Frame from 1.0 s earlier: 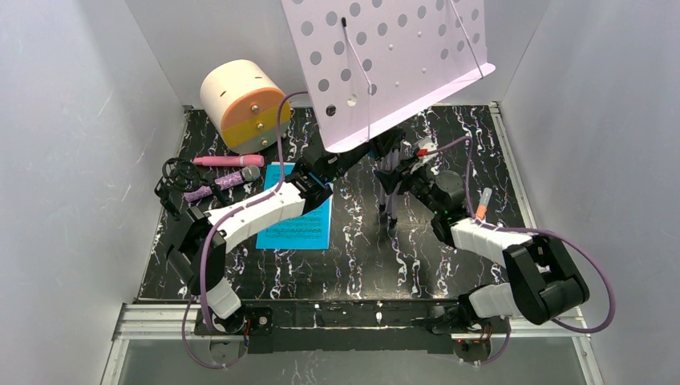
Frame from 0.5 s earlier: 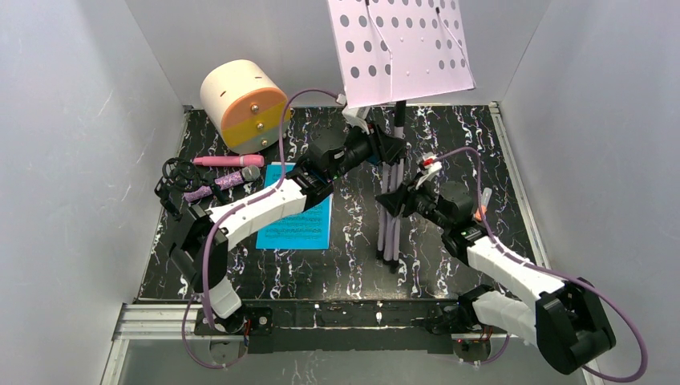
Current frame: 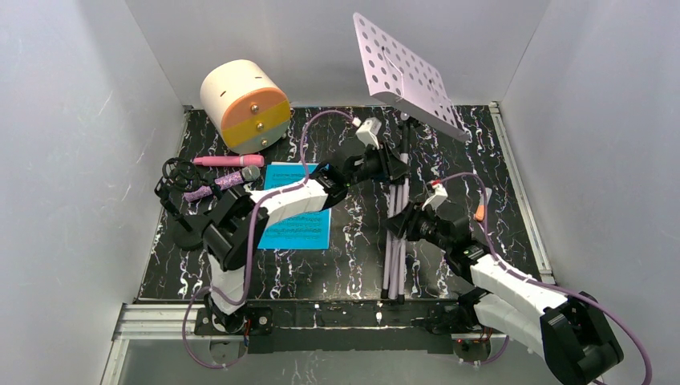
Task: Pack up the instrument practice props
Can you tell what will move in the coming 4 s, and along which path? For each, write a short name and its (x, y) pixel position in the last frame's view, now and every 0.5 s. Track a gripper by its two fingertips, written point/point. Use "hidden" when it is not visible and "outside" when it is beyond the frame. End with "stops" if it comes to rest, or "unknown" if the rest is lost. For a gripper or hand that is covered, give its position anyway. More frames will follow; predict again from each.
lilac folding music stand: (406, 136) (413, 160) (418, 171) (422, 175) (429, 175) stops
robot's left gripper: (408, 168)/(411, 168) (414, 185)/(417, 185) (417, 183)/(419, 182) (405, 188)/(412, 183) (389, 196)/(404, 186) (349, 184)/(364, 173) (305, 164)/(324, 152) (239, 164)/(268, 156) (179, 196)/(212, 186)
robot's right gripper: (384, 219)/(394, 221) (394, 230)/(405, 234) (399, 222)/(411, 227) (405, 215)/(417, 222) (411, 213)/(423, 221) (414, 207)/(436, 221) (441, 182)/(466, 199) (485, 178)/(513, 193) (491, 185)/(524, 197)

